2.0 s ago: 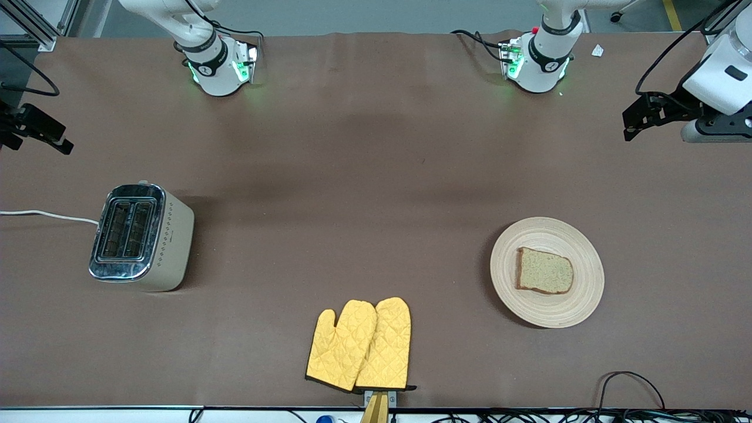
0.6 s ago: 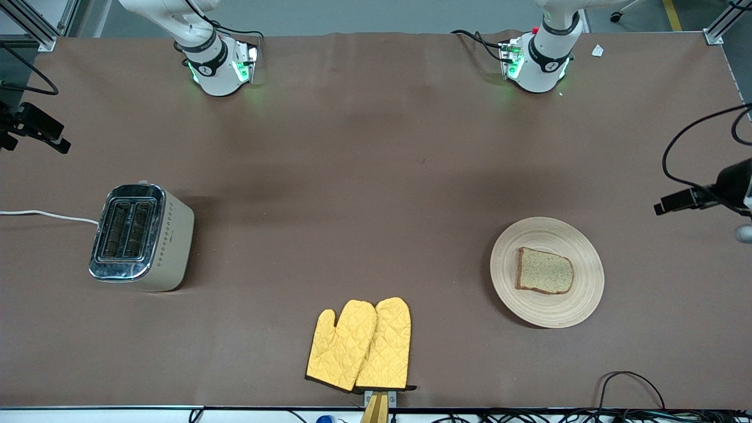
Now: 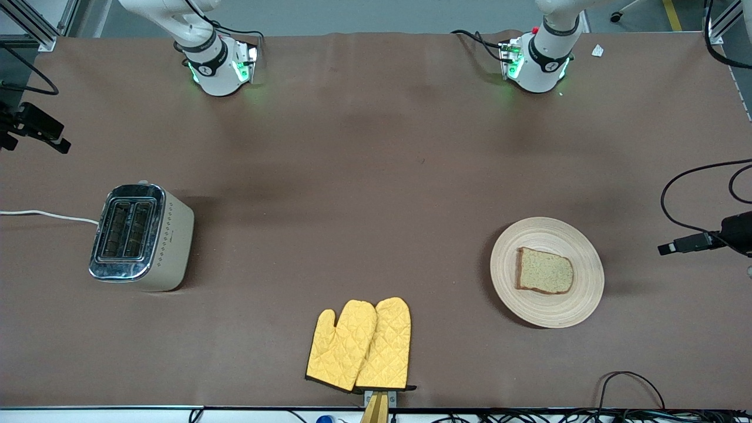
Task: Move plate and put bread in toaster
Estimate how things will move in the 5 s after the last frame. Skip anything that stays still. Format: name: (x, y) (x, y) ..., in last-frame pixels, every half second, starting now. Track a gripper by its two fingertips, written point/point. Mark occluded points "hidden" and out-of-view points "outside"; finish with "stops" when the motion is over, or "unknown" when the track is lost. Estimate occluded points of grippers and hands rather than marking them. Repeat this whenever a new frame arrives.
round wooden plate: (546, 271) (546, 271) (546, 271) (546, 271) (546, 271) (546, 272) (535, 277) (503, 275) (443, 253) (397, 243) (360, 242)
slice of bread: (544, 271) (544, 271) (544, 271) (544, 271) (544, 271) (543, 272) (533, 276) (501, 274) (440, 251) (395, 241) (359, 241)
robot's left gripper: (660, 252)/(680, 250) (635, 267)/(644, 267) (618, 272)/(623, 273) (602, 270)/(605, 272) (595, 270)/(597, 271) (592, 270)/(592, 270) (584, 274)/(584, 274) (553, 278)/(553, 279) (490, 263)/(491, 264) (441, 254)/(442, 255) (404, 246)/(406, 247)

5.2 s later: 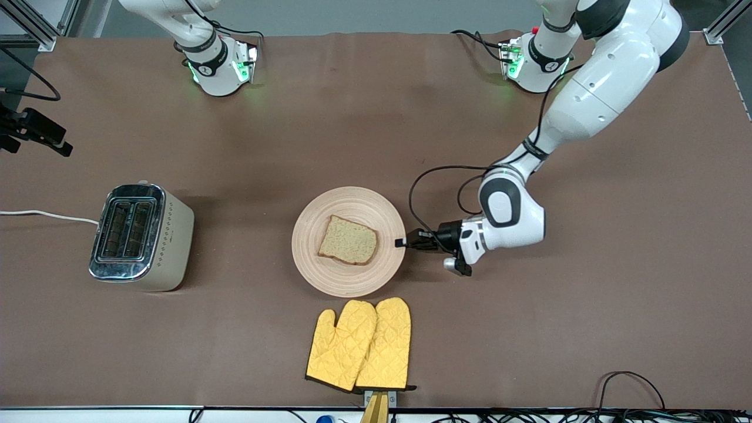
slice of bread: (348, 241) (339, 232) (341, 230) (341, 230) (341, 230) (341, 230) (341, 230) (341, 230) (341, 230) (341, 231) (334, 231)
robot's left gripper: (395, 244)/(397, 244) (384, 232)/(386, 233) (390, 235)/(400, 238) (445, 271)/(458, 272) (516, 287)/(534, 288) (547, 266)/(579, 267) (578, 233)/(617, 234) (599, 218)/(643, 215) (627, 208)/(677, 204) (627, 205)/(678, 200) (630, 201)/(682, 196)
robot's right gripper: (19, 148)/(68, 152) (58, 156)/(103, 160) (185, 203)/(223, 213) (270, 235)/(302, 242) (297, 238)/(320, 243) (299, 237)/(321, 243) (304, 230)/(326, 237) (304, 222)/(326, 228) (315, 221)/(327, 224) stops

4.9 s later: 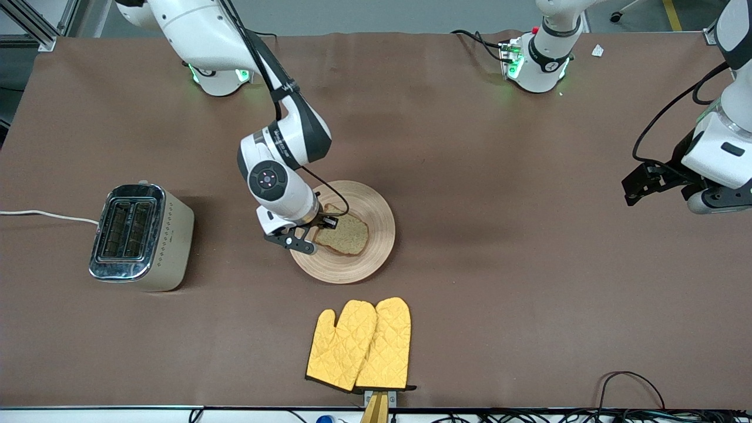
slice of bread: (341, 231) (277, 227) (214, 222) (147, 219) (106, 222) (116, 229) stops
robot's left gripper: (630, 201)/(682, 197) (633, 187)/(687, 182) (621, 163)/(676, 160) (625, 147)/(680, 145) (627, 133)/(681, 134) stops
robot's right gripper: (321, 223)/(322, 223) (291, 223)/(292, 224) (214, 215)/(215, 215) (124, 212)/(125, 212) (75, 216)/(77, 216) (85, 225)/(86, 225) stops

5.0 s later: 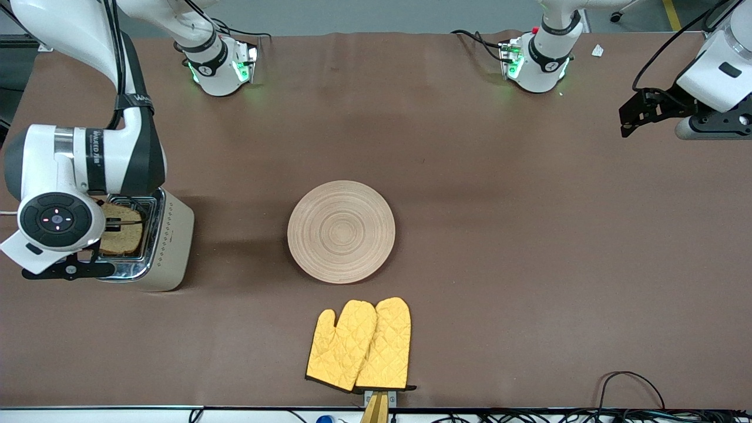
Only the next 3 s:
robot's right gripper: (82, 222)/(83, 222) (87, 221)/(88, 221) (100, 224)/(101, 224) (120, 226)/(124, 226) (107, 221)/(142, 225) (69, 188)/(113, 198) (42, 156)/(86, 163)

